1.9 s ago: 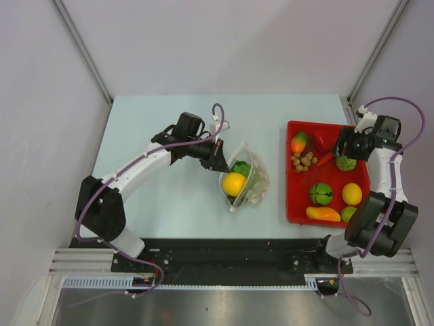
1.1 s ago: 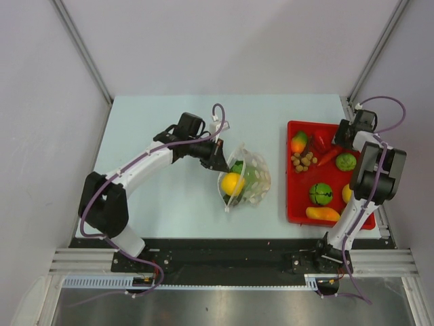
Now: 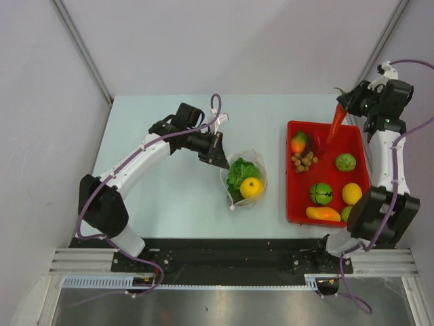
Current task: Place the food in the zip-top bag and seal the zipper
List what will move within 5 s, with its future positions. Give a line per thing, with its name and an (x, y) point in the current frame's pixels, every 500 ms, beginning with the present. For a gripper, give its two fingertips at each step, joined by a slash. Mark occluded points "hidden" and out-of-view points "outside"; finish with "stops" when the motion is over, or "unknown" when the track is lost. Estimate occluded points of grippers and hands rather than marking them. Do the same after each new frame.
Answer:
orange carrot with green leaves: (337, 120) (277, 142) (244, 154) (243, 154) (246, 160) (249, 164) (249, 164) (248, 162) (246, 163) (244, 161) (240, 161)
dark green avocado: (237, 194) (237, 195) (238, 195) (241, 194) (239, 195) (238, 196) (237, 194) (237, 194) (245, 201) (241, 200) hidden
robot's left gripper: (229, 167)/(229, 167) (231, 169)/(231, 169) (232, 170)/(232, 170) (232, 169)/(232, 169) (231, 169)/(231, 169) (232, 169)/(232, 169) (231, 169)/(231, 169) (236, 159)/(236, 159) (220, 176)/(224, 186) (236, 178)/(228, 200) (233, 203)/(233, 203)
robot's right gripper: (340, 99)/(343, 100) (254, 120)/(256, 116) (222, 149)/(222, 144) (230, 157)/(230, 152) (238, 166)/(236, 155) (245, 163)/(251, 137) (257, 173)/(265, 165) (254, 170)/(254, 170) (252, 157)/(252, 157) (248, 156)/(248, 156) (239, 158)/(239, 158)

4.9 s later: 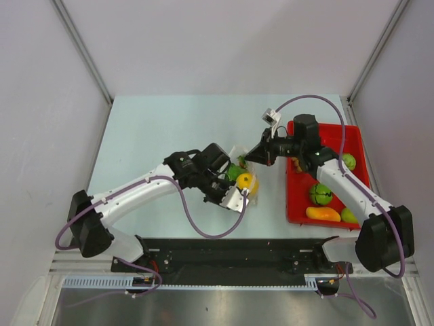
orange carrot with green leaves: (243, 161) (233, 162) hidden hidden hidden hidden (227, 166) (226, 168) (225, 170) (227, 169) (230, 169)
round yellow fruit: (247, 184) (248, 178) (252, 169) (251, 166) (250, 162) (250, 162) (246, 164) (243, 166) stops
green lettuce leaf: (235, 177) (235, 181) (237, 190) (236, 187) (236, 185) (236, 185) (237, 186) (237, 187) (238, 187) (240, 188) (242, 188)
dark green avocado: hidden (249, 199) (256, 190) (256, 185) (257, 180) (258, 179) (258, 179) (258, 179) (259, 179) (261, 178) (263, 177)
robot's left gripper: (232, 202)/(230, 207) (243, 197)/(243, 197) (253, 182)/(253, 182) (254, 171)/(254, 171) (254, 172)/(254, 172) (255, 171)/(255, 171) (253, 150)/(255, 161) (267, 162)/(265, 174) (267, 168)/(267, 169) (262, 167)/(261, 168) (259, 165)/(259, 166)
robot's right gripper: (244, 157)/(244, 157) (239, 155)/(247, 141) (267, 178)/(276, 158) (266, 191)/(271, 177) (264, 175)/(268, 166) (263, 169)/(264, 169) (264, 169)/(264, 169) (264, 169)/(264, 169) (266, 169)/(266, 169) (273, 168)/(273, 168) (264, 178)/(271, 161)

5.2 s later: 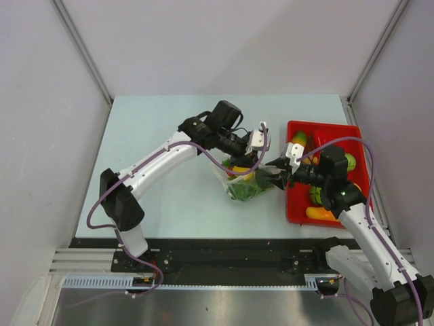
clear dotted zip-top bag: (245, 179) (247, 176) (249, 174) (246, 174) (239, 178) (239, 179) (237, 170) (231, 143) (236, 179) stops
orange carrot with green leaves: (230, 168) (231, 165) (232, 162) (230, 164) (224, 169) hidden hidden hidden (227, 157) stops
round yellow fruit: (243, 170) (245, 167) (246, 165) (245, 166) (238, 169) (236, 171) (233, 163) (224, 138) (229, 176) (227, 179) (227, 179)
green lettuce leaf: (243, 188) (242, 184) (241, 181) (240, 182) (237, 187) (236, 188) (234, 179) (228, 150) (233, 178) stops
dark green avocado: (264, 178) (264, 176) (265, 175) (264, 176) (259, 177) (257, 177) (255, 166) (245, 141) (242, 195) stops
robot's left gripper: (259, 168)/(259, 169) (251, 163)/(251, 164) (223, 155)/(223, 156) (207, 155)/(207, 156) (202, 140)/(206, 161) (235, 166)/(234, 180) (233, 156)/(233, 156) (226, 137)/(226, 137) (223, 195)/(224, 201) (201, 135)/(214, 151) (157, 132)/(174, 134)
robot's right gripper: (262, 175)/(265, 165) (270, 164)/(270, 164) (275, 164)/(275, 164) (275, 165)/(275, 165) (262, 167)/(262, 167) (258, 167)/(258, 167) (255, 173)/(263, 154) (266, 154)/(283, 137) (268, 163)/(286, 151) (280, 152)/(301, 145) (295, 145)/(316, 144)

